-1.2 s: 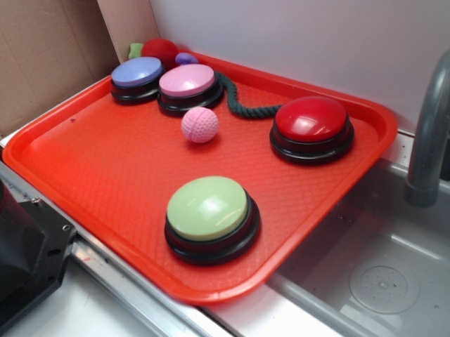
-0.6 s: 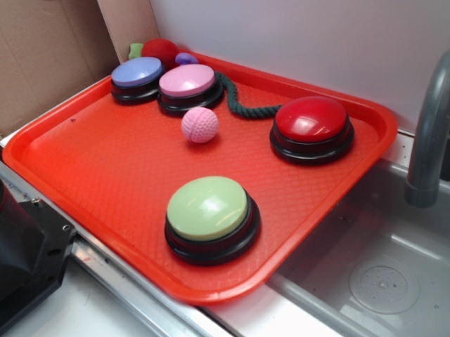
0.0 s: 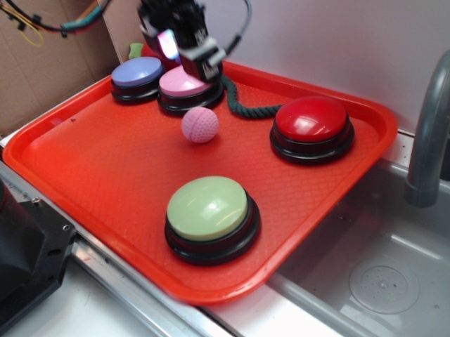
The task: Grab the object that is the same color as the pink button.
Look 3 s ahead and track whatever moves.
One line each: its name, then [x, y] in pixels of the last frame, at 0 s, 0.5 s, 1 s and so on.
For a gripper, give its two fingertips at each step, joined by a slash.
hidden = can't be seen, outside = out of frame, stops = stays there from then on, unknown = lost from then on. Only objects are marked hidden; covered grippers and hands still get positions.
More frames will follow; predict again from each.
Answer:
pink dimpled ball: [200, 125] [200, 128] [195, 129] [145, 87] [72, 21] [75, 0] hidden
robot's right gripper: [174, 58]/[207, 76] [188, 119]/[215, 140] [193, 136]/[213, 153] [149, 80]/[168, 95] [80, 28]/[98, 39] outside outside

